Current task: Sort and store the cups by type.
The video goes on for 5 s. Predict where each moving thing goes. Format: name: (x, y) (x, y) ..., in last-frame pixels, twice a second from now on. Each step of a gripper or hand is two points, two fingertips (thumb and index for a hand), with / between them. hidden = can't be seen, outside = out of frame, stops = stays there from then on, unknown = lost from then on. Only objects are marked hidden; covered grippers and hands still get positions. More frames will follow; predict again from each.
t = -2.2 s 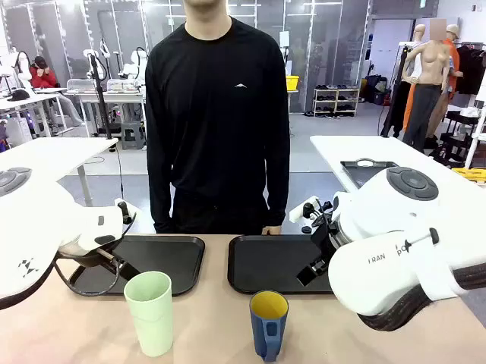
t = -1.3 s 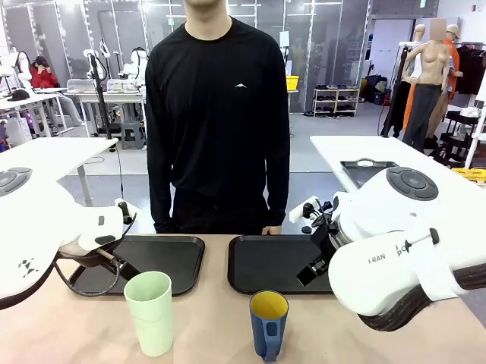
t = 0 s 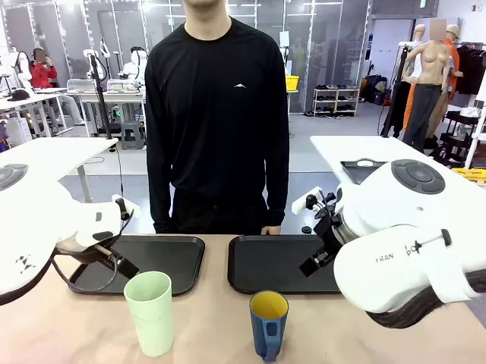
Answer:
hand on the left: outside outside outside outside outside outside outside outside (159, 112)/(147, 121) (166, 179)/(152, 201) (171, 223)/(159, 252)
hand on the right: (263, 234)/(269, 243) (263, 234)/(269, 243) (263, 234)/(269, 243) (263, 234)/(269, 243) (263, 234)/(269, 243) (262, 234)/(268, 243) (262, 234)/(268, 243) (261, 235)/(267, 243) (261, 235)/(267, 243) (260, 234)/(266, 242) (258, 226)/(263, 234)
robot's left gripper: (136, 277)/(112, 261) (122, 228)/(95, 213) (115, 201)/(84, 184) (116, 205)/(85, 187) (116, 214)/(86, 196) (101, 228)/(71, 214) (81, 253)/(53, 242) (72, 273)/(43, 264) stops
robot's right gripper: (333, 253)/(306, 272) (339, 209)/(309, 231) (349, 177)/(312, 202) (352, 180)/(313, 203) (352, 186)/(314, 209) (368, 203)/(331, 220) (383, 231)/(349, 243) (391, 257)/(358, 267) stops

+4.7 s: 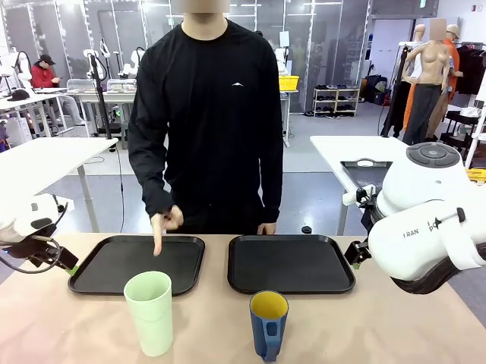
hand on the right: (259, 234)/(266, 240) (258, 221)/(261, 229) (258, 225)/(260, 232) (262, 231)/(266, 237) (266, 234)/(272, 241) stops
robot's left gripper: (74, 272)/(45, 263) (74, 272)/(45, 263) (74, 272)/(45, 263) (78, 276)/(53, 263) (76, 286)/(63, 265) (65, 297)/(60, 272) (57, 303)/(56, 276) (8, 315)/(24, 282) (25, 326)/(45, 291) (27, 331)/(46, 296) (47, 326)/(62, 291)

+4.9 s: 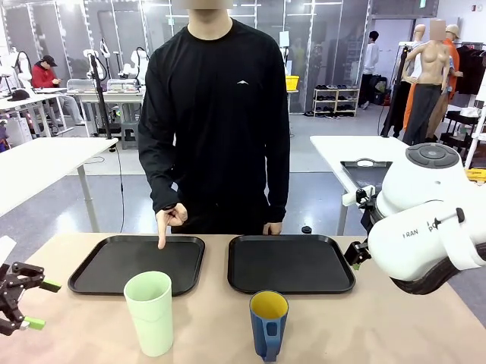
robot's left gripper: (43, 326)/(59, 291) (55, 321)/(69, 287) (55, 321)/(69, 287) (69, 324)/(86, 290) (95, 318)/(111, 286) (113, 322)/(130, 290) (133, 325)/(149, 294) (144, 327)/(161, 296) (152, 334)/(169, 302) (157, 330)/(173, 300) (168, 327)/(177, 311)

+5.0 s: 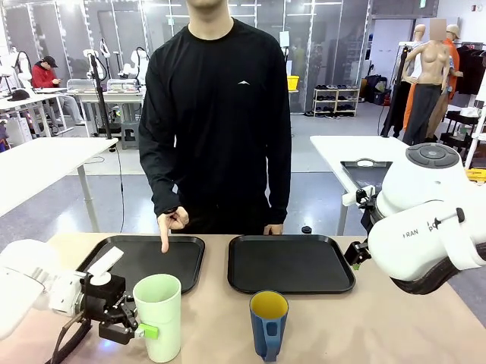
light green cup: (159, 317) (143, 304) (127, 291) (117, 283) (117, 284) (117, 284) (117, 284) (117, 284) (117, 284) (117, 279) (116, 273)
hand on the left: (178, 224)/(164, 253) outside outside outside outside outside (141, 118)/(130, 127) (158, 202)/(144, 229) (155, 206)/(144, 233) stops
hand on the right: (266, 234)/(272, 241) (265, 235)/(271, 242) (263, 235)/(270, 243) (262, 235)/(268, 243) (260, 235)/(267, 243) (259, 234)/(265, 243) (256, 234)/(262, 242) (252, 233)/(258, 238) (259, 225)/(262, 230) (260, 226)/(263, 231) (259, 229)/(264, 234)
robot's left gripper: (168, 327)/(177, 311) (151, 318)/(165, 292) (124, 293)/(135, 267) (121, 298)/(133, 272) stops

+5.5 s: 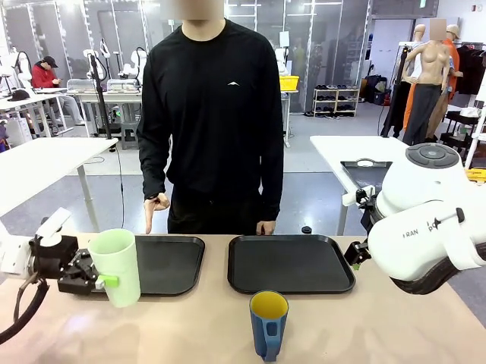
light green cup: (116, 267) (118, 246) (124, 235) (126, 237) (129, 242) stops
hand on the left: (161, 206)/(147, 233) (162, 206)/(148, 233) (163, 206)/(149, 233) (164, 205)/(151, 232) (165, 204)/(152, 230) (166, 203)/(152, 229) (166, 209)/(154, 231) (167, 219)/(158, 236) (167, 229)/(162, 240) stops
robot's left gripper: (120, 281)/(132, 256) (121, 255)/(131, 236) (128, 244)/(135, 226) (131, 247)/(138, 229) (133, 253)/(140, 235) (134, 255)/(140, 237) (133, 256)/(140, 236) (131, 258)/(138, 237) (120, 256)/(126, 236) (107, 252)/(112, 233) (105, 253)/(110, 233)

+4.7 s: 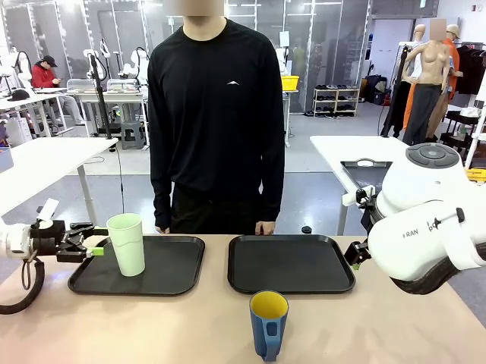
hand on the left: (168, 232)/(163, 241) (168, 233)/(163, 242) (167, 233)/(163, 242) (167, 234)/(163, 243) (166, 234)/(162, 243) (166, 234)/(160, 243) (165, 233)/(160, 242) (157, 233)/(153, 242) (155, 234)/(150, 243) outside outside
hand on the right: (257, 233)/(263, 238) (257, 234)/(264, 239) (257, 234)/(264, 240) (257, 234)/(264, 240) (253, 234)/(261, 238) (265, 56)/(270, 42) (248, 219)/(260, 245) (241, 217)/(254, 245) (240, 221)/(255, 251) (243, 225)/(257, 256) (245, 226)/(258, 257)
robot's left gripper: (105, 252)/(110, 233) (106, 253)/(110, 233) (105, 252)/(110, 233) (83, 262)/(90, 241) (80, 285)/(90, 258) (79, 292)/(91, 260) (69, 295)/(82, 263) stops
robot's right gripper: (391, 257)/(358, 266) (391, 257)/(358, 266) (391, 257)/(358, 266) (391, 257)/(358, 266) (391, 257)/(358, 266) (391, 257)/(358, 266) (391, 257)/(358, 266) (391, 257)/(358, 266) (391, 257)/(358, 266) (391, 257)/(358, 266) (378, 249)/(350, 266)

